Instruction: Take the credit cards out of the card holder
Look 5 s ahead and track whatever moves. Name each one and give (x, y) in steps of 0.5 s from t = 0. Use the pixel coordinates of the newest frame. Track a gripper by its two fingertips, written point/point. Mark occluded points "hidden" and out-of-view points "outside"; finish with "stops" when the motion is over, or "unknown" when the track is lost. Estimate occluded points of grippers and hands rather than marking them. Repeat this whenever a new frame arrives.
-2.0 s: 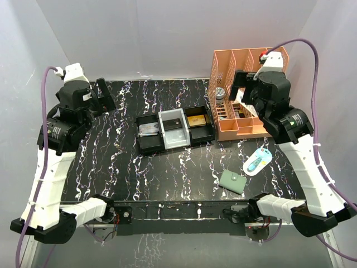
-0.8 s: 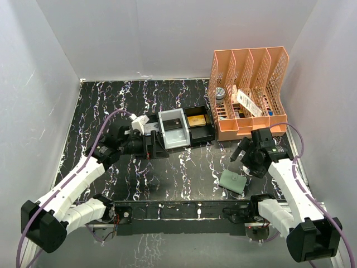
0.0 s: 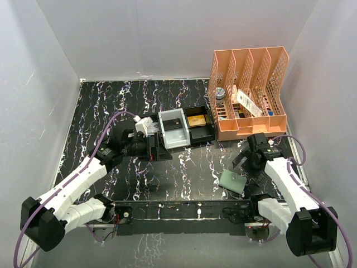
green card holder: (233, 181) (232, 181) (227, 177) (223, 172) (219, 172) (208, 176) (196, 180) (196, 180) (193, 179) (182, 179) (180, 176)
robot's left gripper: (159, 157)/(172, 157) (157, 157)/(171, 157) (158, 161)/(173, 159) (159, 161)/(175, 158) (156, 155)/(173, 154) (156, 151)/(173, 150) (152, 151)/(169, 150) (149, 156)/(164, 153) (156, 170)/(169, 165) (156, 175)/(165, 172) (158, 178)/(165, 175)
robot's right gripper: (235, 167)/(251, 183) (228, 173)/(242, 189) (215, 171)/(228, 186) (202, 159)/(220, 168) (216, 159)/(235, 166) (204, 162)/(221, 168) (183, 168)/(201, 170) (191, 168)/(208, 166) (190, 186)/(203, 186) (171, 188)/(186, 186) (175, 175)/(189, 174)

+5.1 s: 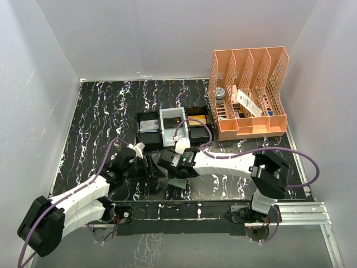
robot's left gripper: (158, 178)/(164, 175) (159, 177)/(165, 175) (166, 180)/(175, 180) (170, 180)/(176, 180) (169, 180)/(176, 180) (168, 180)/(175, 180) stops
robot's right gripper: (175, 174)/(188, 173) (180, 174)/(186, 174) (182, 174)/(186, 174) (184, 176)/(187, 176) (189, 177)/(194, 177) (194, 175)/(199, 176) (189, 177)/(197, 178) (181, 172)/(193, 175) (191, 179)/(200, 180) (192, 176)/(196, 177) (195, 181)/(196, 181)

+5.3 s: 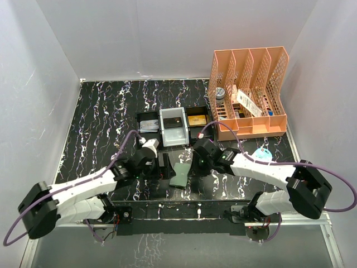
green card holder: (180, 175) (172, 174) (173, 174) (175, 174) (175, 174) (175, 175) (177, 174) stops
robot's left gripper: (159, 174)/(175, 173) (141, 169)/(157, 166) (155, 174)/(171, 173) (160, 175)/(175, 174) (160, 178)/(175, 175) (159, 173)/(174, 171) (162, 176)/(174, 174) (169, 174)/(178, 173) (168, 174)/(180, 173) (179, 172)/(185, 172) (179, 174)/(185, 174)
robot's right gripper: (188, 175)/(189, 175) (167, 168)/(168, 168) (191, 177)/(192, 177) (194, 177)/(195, 177) (196, 177)/(197, 178) (197, 178)/(198, 178) (197, 178)/(198, 179) (197, 179)/(198, 179) (197, 179)/(198, 180) (195, 176)/(200, 178) (189, 159)/(195, 161)

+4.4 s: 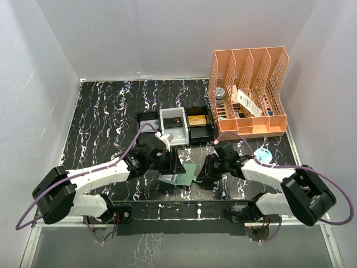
robot's left gripper: (179, 172)/(185, 171) (179, 174)/(185, 173) (179, 176)/(184, 175) (177, 177)/(182, 176) (177, 177)/(181, 177) (177, 178)/(181, 178) (175, 178)/(182, 178) (171, 173)/(182, 173) (161, 164)/(177, 160) (168, 170)/(182, 166) (173, 172)/(184, 171)
robot's right gripper: (196, 179)/(199, 180) (191, 159)/(197, 161) (183, 161)/(188, 164) (186, 166)/(188, 168) (185, 164)/(189, 166) (188, 167)/(191, 169) (199, 174)/(204, 175) (192, 166)/(198, 169) (187, 166)/(192, 169) (187, 174)/(190, 175) (187, 175)/(190, 176)

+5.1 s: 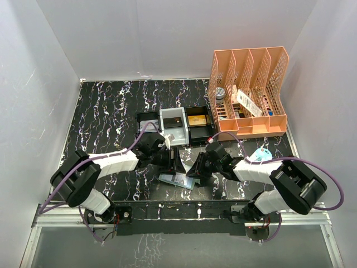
silver credit card: (184, 176) (184, 176) (182, 175) (180, 174) (178, 173) (178, 173) (178, 172) (172, 165) (162, 155) (156, 148) (160, 147)
robot's left gripper: (175, 174)/(185, 172) (177, 174)/(183, 173) (178, 174)/(179, 173) (174, 173)/(175, 173) (174, 173)/(175, 173) (176, 174)/(179, 173) (178, 174)/(179, 174) (173, 170)/(174, 170) (159, 157)/(160, 157) (154, 150)/(155, 149) (157, 149)/(157, 149)
robot's right gripper: (187, 174)/(190, 176) (187, 175)/(190, 176) (187, 174)/(189, 176) (188, 174)/(190, 175) (183, 170)/(187, 172) (183, 174)/(185, 176) (183, 174)/(185, 176) (178, 167)/(190, 172) (180, 149)/(191, 153) (180, 144)/(187, 149) (166, 144)/(169, 147)

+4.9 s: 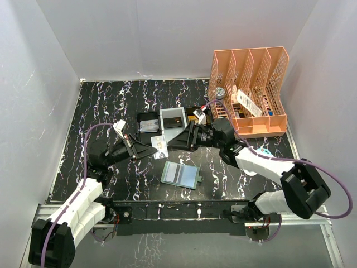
silver credit card: (160, 147) (160, 147) (160, 149) (160, 150) (162, 145) (164, 136) (153, 132) hidden hidden hidden hidden
robot's left gripper: (157, 149)/(157, 149) (157, 150)/(157, 149) (157, 151)/(157, 151) (158, 153)/(158, 152) (151, 150)/(157, 147) (124, 149)/(141, 145) (107, 147)/(126, 140) (103, 147)/(121, 138) stops
robot's right gripper: (168, 143)/(171, 146) (162, 147)/(163, 149) (161, 149)/(162, 150) (160, 150)/(161, 150) (161, 147)/(161, 147) (165, 135)/(166, 135) (154, 133)/(155, 132) (150, 125)/(150, 124) (149, 122)/(149, 121) (150, 120)/(150, 119) (149, 124)/(151, 119)

